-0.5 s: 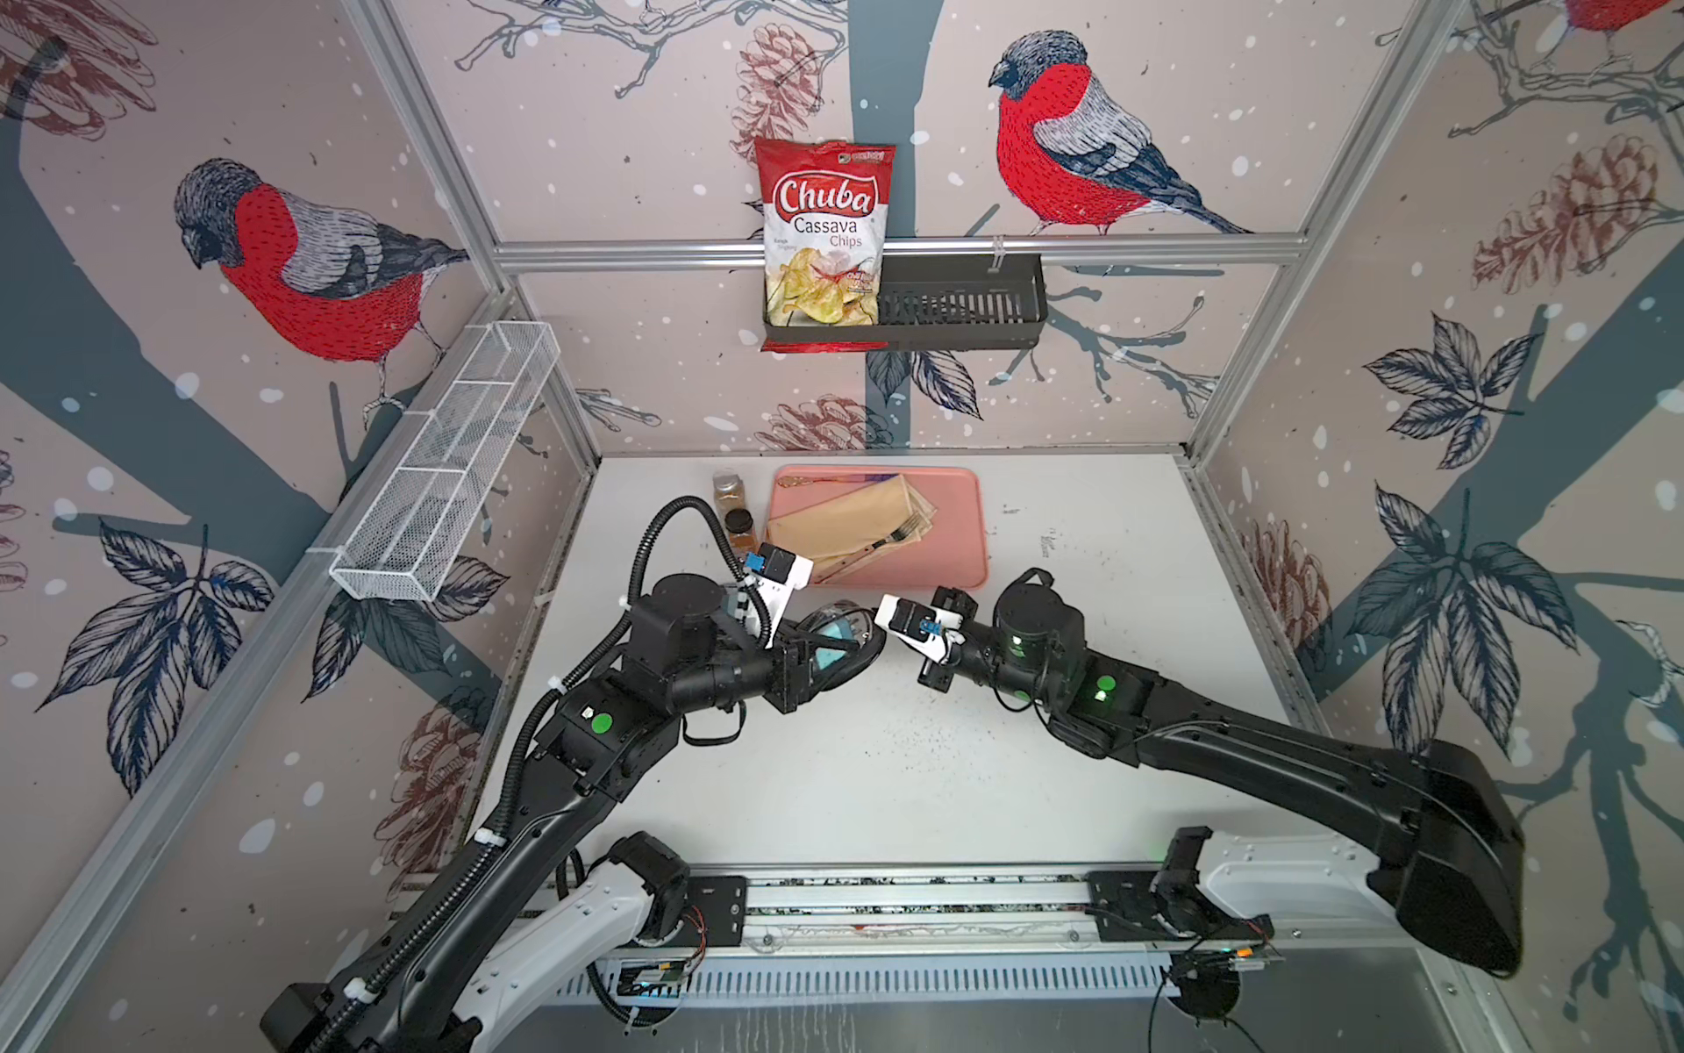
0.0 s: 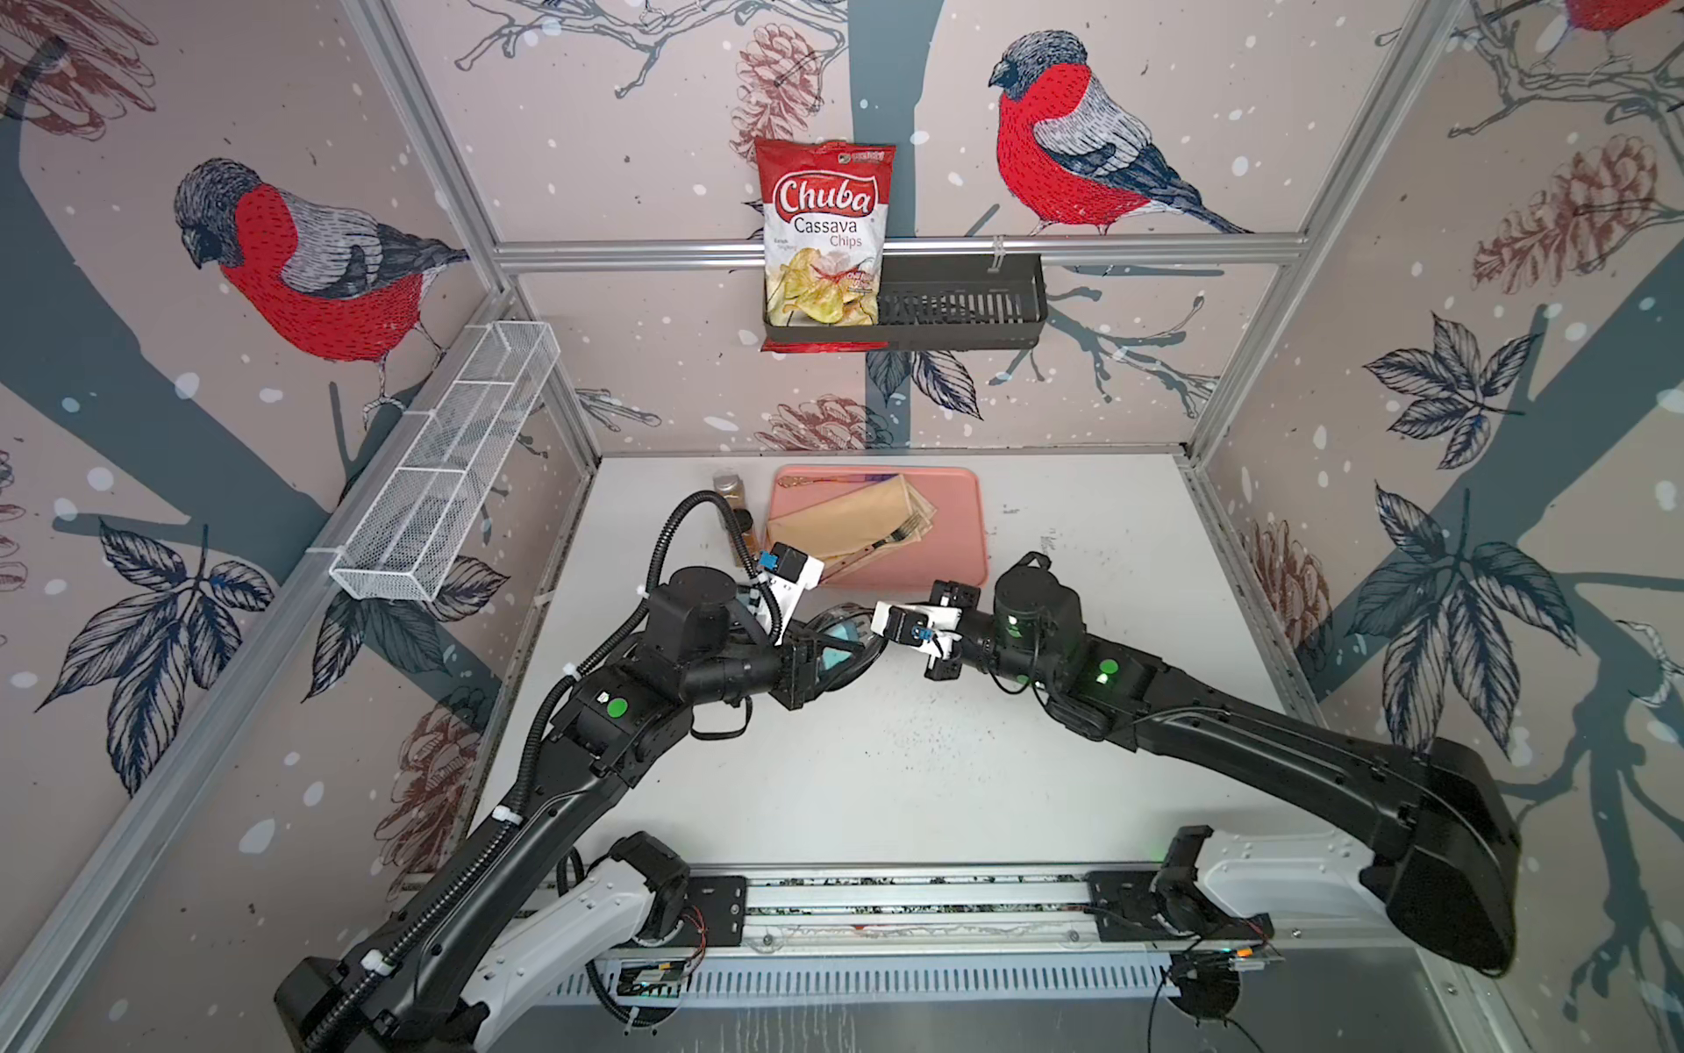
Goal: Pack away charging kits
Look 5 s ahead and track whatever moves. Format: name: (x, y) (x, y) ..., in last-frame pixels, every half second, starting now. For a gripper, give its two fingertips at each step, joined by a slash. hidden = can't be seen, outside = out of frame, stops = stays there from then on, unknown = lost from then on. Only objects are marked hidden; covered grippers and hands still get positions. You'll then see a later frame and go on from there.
black oval zip case with teal charger: (837, 648) (840, 649) (844, 650) (846, 658) (848, 668) (862, 678) (907, 670) (927, 657) stops
robot's left gripper: (848, 645)/(863, 654) (856, 640)/(871, 649) (855, 645)/(870, 653) (862, 650)/(877, 658) (826, 633)/(843, 632) (866, 678)/(881, 670) (915, 673)/(928, 662) (930, 667)/(962, 637) (830, 651)/(880, 617) (626, 643)/(687, 602) (601, 649)/(667, 619)
robot's right gripper: (880, 606)/(880, 604) (882, 589)/(882, 587) (869, 591)/(869, 590) (870, 600)/(870, 596) (994, 558)/(1049, 501) (1134, 583)/(1201, 601) (1138, 589)/(1203, 612) (1118, 582)/(1182, 596) stops

